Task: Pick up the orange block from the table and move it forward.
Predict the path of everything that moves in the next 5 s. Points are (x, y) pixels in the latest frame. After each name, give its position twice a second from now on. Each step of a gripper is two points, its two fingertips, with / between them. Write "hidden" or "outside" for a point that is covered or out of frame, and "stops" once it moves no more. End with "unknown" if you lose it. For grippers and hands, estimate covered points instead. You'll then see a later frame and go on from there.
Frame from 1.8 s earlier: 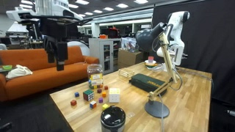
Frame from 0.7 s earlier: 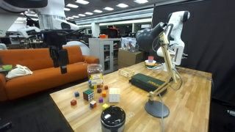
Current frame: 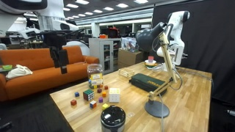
gripper: (65, 73)/(58, 68) (61, 80)/(54, 77) (61, 81)/(54, 78) (60, 86)/(50, 84) (65, 90)/(56, 86) (65, 90)/(57, 86) (68, 93)/(59, 89) (68, 93)/(59, 89) (73, 95)/(63, 91) (78, 97)/(69, 92) (78, 100)/(69, 96)

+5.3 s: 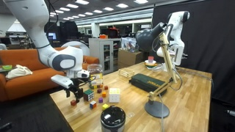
dark orange block: (73, 103) (73, 103) (74, 98) (75, 91) (75, 84) (76, 82) (83, 81) (93, 82) (96, 85) (96, 89) (96, 93)
gripper: (78, 102)/(69, 97) (77, 103)/(70, 99) (74, 103)/(72, 101) (76, 96)/(74, 95) (77, 85)/(75, 83) (78, 84)/(75, 82) (85, 82)/(83, 81) (97, 83)/(95, 82) (98, 85)/(96, 83) (98, 87)/(96, 85) (97, 94)/(95, 92)

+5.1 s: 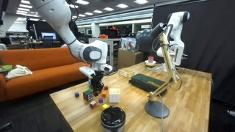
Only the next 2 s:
dark orange block: (96, 94) (95, 96) (94, 98) stops
gripper: (97, 96)/(95, 94) (96, 99)/(94, 97) (98, 99)/(93, 95) (98, 93)/(92, 88) (98, 91)/(91, 86)

